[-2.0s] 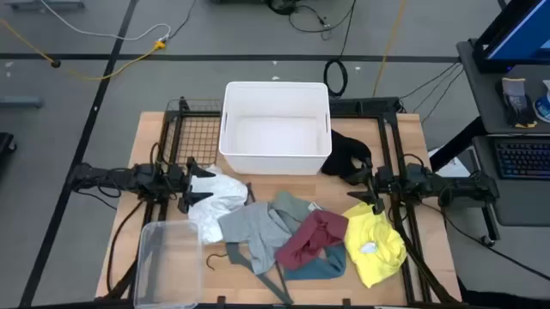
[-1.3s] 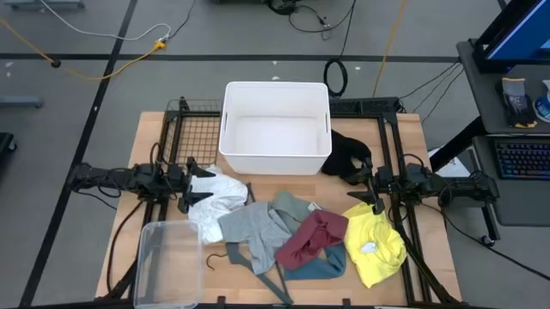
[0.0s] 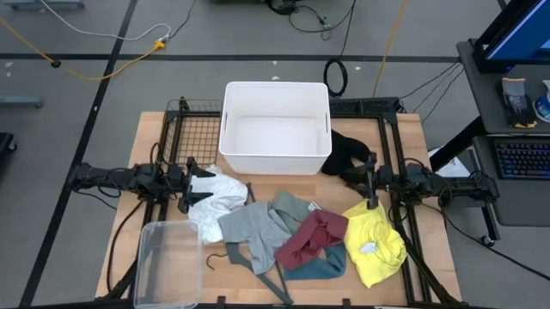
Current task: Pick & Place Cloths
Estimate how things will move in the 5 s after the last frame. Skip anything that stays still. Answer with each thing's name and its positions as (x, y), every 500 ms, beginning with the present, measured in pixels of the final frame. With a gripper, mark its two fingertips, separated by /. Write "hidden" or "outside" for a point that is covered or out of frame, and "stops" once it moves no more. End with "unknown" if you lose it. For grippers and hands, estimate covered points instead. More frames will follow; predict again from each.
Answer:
robot's left gripper: (216, 176)/(213, 195) (216, 176)/(213, 194) (213, 163)/(216, 182) (210, 158)/(214, 177) (204, 153)/(207, 171) stops
robot's right gripper: (344, 184)/(344, 171) (348, 172)/(347, 165) (360, 148)/(361, 142) (364, 145)/(365, 139) (362, 154)/(360, 148) (354, 183)/(353, 179) (355, 212)/(355, 211) (359, 225)/(357, 221) (362, 233)/(355, 220) (365, 220)/(362, 206) (364, 220)/(362, 207)

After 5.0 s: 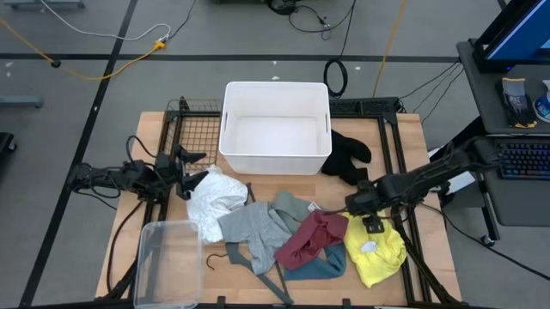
yellow shirt: (374, 243) (374, 243) (375, 243) (377, 244) (371, 240) (353, 230) (333, 199) (311, 156) (299, 141) (288, 134) (278, 127)
robot's right gripper: (364, 220)/(362, 207) (370, 220)/(369, 207) (372, 218)/(372, 217) (381, 221)/(381, 220) (380, 222)/(380, 221) (365, 225)/(365, 224) (354, 197)/(353, 197) (339, 139)/(338, 139) (302, 99)/(301, 98) (280, 93)/(280, 92) (276, 114)/(276, 113)

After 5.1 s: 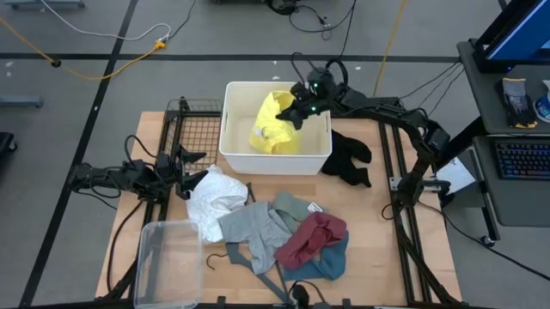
robot's left gripper: (206, 154)/(208, 172) (206, 154)/(208, 172) (206, 154)/(208, 172) (206, 154)/(208, 172) (207, 155)/(207, 171) (206, 154)/(205, 170) (204, 152)/(202, 168) (201, 151)/(198, 165) (197, 147)/(193, 162) (190, 144)/(185, 159) (189, 141)/(185, 157)
robot's right gripper: (277, 117)/(277, 117) (287, 123)/(288, 122) (287, 129)/(288, 128) (288, 135)/(291, 130) (285, 136)/(291, 127) (288, 121)/(294, 111) (303, 107)/(309, 97) (318, 111)/(320, 104) (335, 110)/(336, 109) (348, 114)/(348, 114) (361, 131)/(361, 131)

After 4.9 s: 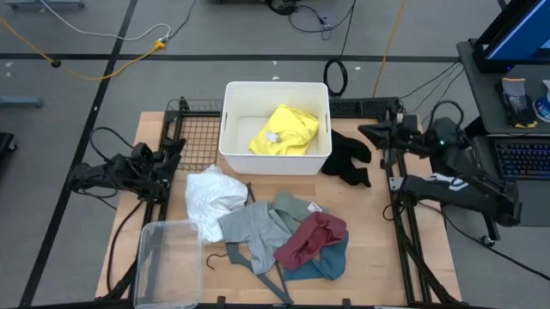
robot's left gripper: (186, 141)/(181, 157) (212, 148)/(213, 163) (224, 163)/(229, 178) (210, 188)/(219, 198) (210, 187)/(221, 196) (202, 191)/(216, 201) (197, 193)/(214, 198) (198, 197)/(215, 200) (201, 202)/(217, 204) (204, 201)/(211, 202) (212, 202)/(213, 202)

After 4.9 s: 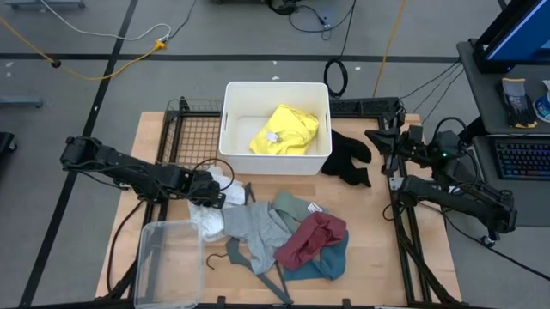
white cloth: (214, 202) (220, 203) (230, 182) (240, 161) (250, 139) (274, 118) (298, 97) (288, 118) (275, 129) (271, 130) (270, 130)
robot's left gripper: (211, 202)/(213, 202) (219, 201)/(221, 201) (221, 189)/(222, 190) (221, 154)/(221, 155) (239, 125)/(239, 126) (268, 92)/(268, 93) (288, 84)/(289, 85) (285, 111)/(286, 111) (265, 124)/(267, 125) (258, 126)/(264, 130) (250, 109)/(263, 120)

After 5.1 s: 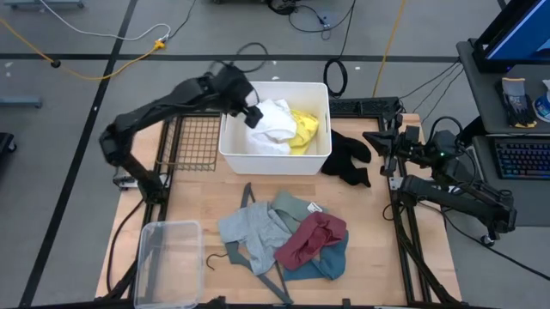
light gray cloth: (257, 233) (257, 233) (257, 233) (257, 233) (257, 233) (257, 233) (255, 234) (254, 234) (253, 234) (260, 216) (260, 188)
robot's left gripper: (248, 105)/(262, 117) (254, 137)/(262, 159) (265, 176)/(271, 200) (268, 195)/(275, 217) (262, 206)/(272, 226) (256, 209)/(266, 228) (260, 205)/(271, 222) (258, 208)/(267, 221) (266, 216)/(266, 217) (265, 208)/(265, 208) (251, 155)/(251, 155)
robot's right gripper: (362, 134)/(362, 134) (362, 134)/(362, 134) (362, 134)/(362, 134) (361, 135)/(361, 135) (356, 145)/(356, 145) (363, 150)/(363, 150) stops

